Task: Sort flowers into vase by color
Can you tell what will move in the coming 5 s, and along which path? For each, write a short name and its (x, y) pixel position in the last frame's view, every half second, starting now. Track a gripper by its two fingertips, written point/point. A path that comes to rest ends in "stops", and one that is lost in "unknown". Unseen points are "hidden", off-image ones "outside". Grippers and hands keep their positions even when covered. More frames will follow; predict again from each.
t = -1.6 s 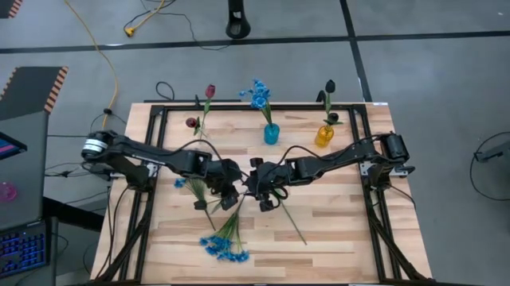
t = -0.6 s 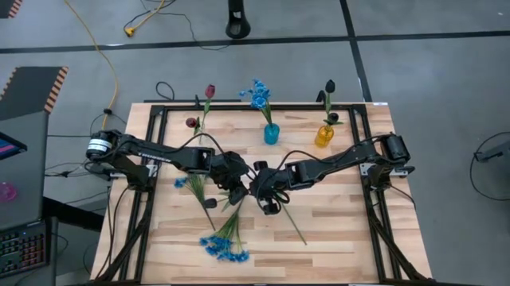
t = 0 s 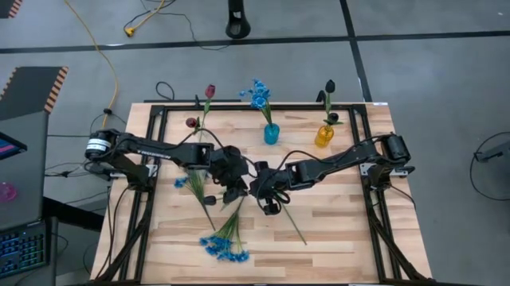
black tulip: (233, 195) (249, 184) (272, 166) (304, 143) (330, 130) (351, 126) (363, 117) (362, 103) (355, 95) (347, 91) (339, 87)
robot's left gripper: (247, 189)/(247, 194) (233, 167)/(233, 173) (224, 165)/(224, 172) (227, 166)/(228, 172) (228, 166)/(228, 172) (228, 165)/(228, 171) (229, 162)/(230, 168) (228, 157)/(229, 163) stops
robot's right gripper: (250, 193)/(250, 193) (262, 188)/(262, 187) (278, 166)/(278, 165) (302, 146)/(302, 146) (331, 128)/(332, 127) (352, 116)/(352, 116) (358, 114)/(358, 114) (350, 108)/(351, 107) (353, 98)/(353, 98) (345, 97)/(345, 96) (334, 95)/(334, 94)

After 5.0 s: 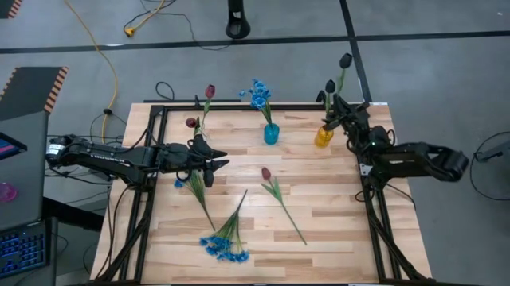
black tulip: (339, 87) (336, 88) (333, 89) (331, 90) (329, 91) (326, 98) (324, 101) (328, 102) (335, 105) stops
robot's right gripper: (334, 95)/(334, 94) (332, 95)/(333, 95) (329, 97)/(330, 97) (327, 99)/(328, 98) (326, 99)/(328, 98) (322, 103)/(329, 99) (322, 103)/(329, 100) (323, 107)/(330, 103) (331, 110)/(339, 106) (334, 116)/(342, 112) (333, 124)/(341, 120)

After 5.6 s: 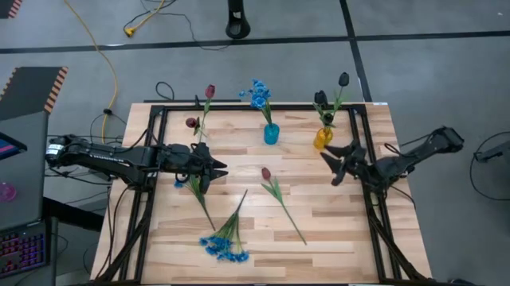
red tulip: (281, 202) (281, 202) (281, 202) (281, 202) (281, 202) (280, 202) (276, 194) (269, 181) (263, 167) (258, 150) (257, 145)
robot's left gripper: (227, 167)/(228, 173) (227, 167)/(228, 173) (227, 167)/(228, 172) (227, 167)/(228, 173) (226, 167)/(227, 173) (226, 167)/(227, 173) (226, 167)/(227, 173) (226, 167)/(227, 173) (232, 159)/(232, 165) (239, 154)/(240, 160) (250, 146)/(252, 152)
robot's right gripper: (321, 153)/(324, 146) (313, 171)/(315, 164) (290, 189)/(293, 181) (280, 205)/(283, 198) (279, 206)/(283, 199) (280, 208)/(283, 204) (280, 207)/(281, 205) (278, 200)/(278, 200) (267, 174)/(267, 173) (259, 149)/(259, 149) (258, 147)/(259, 146)

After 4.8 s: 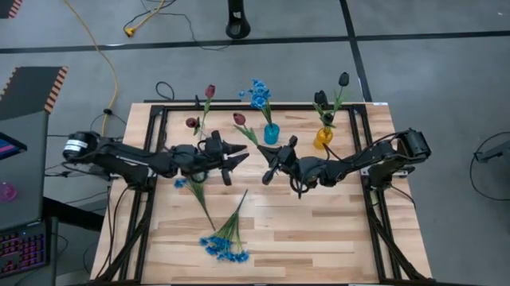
red tulip: (258, 145) (255, 146) (254, 149) (253, 149) (251, 148) (241, 145) (202, 132) (171, 120) (143, 99) (158, 100) (179, 94)
robot's left gripper: (247, 148)/(249, 154) (251, 143)/(254, 148) (253, 144)/(256, 150) (253, 143)/(255, 149) (253, 144)/(254, 145) (246, 141)/(246, 142) (209, 129)/(209, 130) (179, 117)/(179, 118) (154, 94)/(154, 95) (162, 93)/(163, 93) (192, 89)/(192, 90)
robot's right gripper: (259, 146)/(259, 146) (257, 149)/(257, 148) (254, 153)/(255, 153) (254, 153)/(254, 153) (254, 153)/(254, 153) (250, 155)/(253, 148) stops

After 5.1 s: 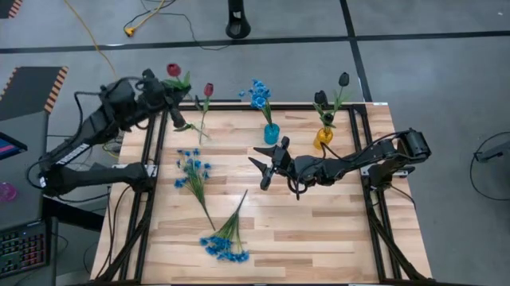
red tulip: (184, 92) (191, 92) (196, 95) (196, 95) (200, 109) stops
robot's left gripper: (190, 86)/(191, 87) (195, 89)/(196, 90) (201, 95)/(201, 95) (199, 93)/(200, 94) (198, 91)/(201, 96) (184, 84)/(189, 92) (173, 97)/(177, 105) (176, 102)/(180, 110) (179, 106)/(182, 114) stops
robot's right gripper: (249, 157)/(254, 148) (251, 153)/(256, 145) (251, 153)/(256, 145) (251, 153)/(256, 145) (251, 153)/(256, 145) (249, 158)/(254, 149) (247, 187)/(246, 177) (242, 206)/(239, 196) (238, 216)/(234, 208) stops

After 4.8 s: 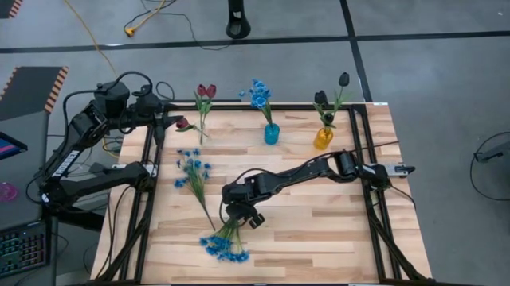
blue flower bunch: (227, 234) (226, 234) (224, 231) (234, 217) (250, 197) (248, 168) (246, 145) (259, 133) (271, 119) (274, 116) (274, 121)
robot's left gripper: (180, 108)/(183, 116) (180, 109)/(183, 117) (180, 109)/(182, 117) (180, 109)/(183, 117) (180, 109)/(182, 117) (183, 101)/(185, 111) (209, 123)/(208, 134) (229, 145)/(227, 156) (263, 158)/(262, 169) (270, 134)/(276, 142) (274, 131)/(279, 139)
robot's right gripper: (239, 218)/(234, 211) (240, 219)/(235, 213) (242, 217)/(241, 216) (251, 207)/(251, 207) (271, 191)/(271, 191) (263, 171)/(263, 171) (259, 147)/(259, 147) (269, 137)/(269, 137) (290, 123)/(290, 123) (285, 128)/(286, 128) (284, 132)/(284, 132)

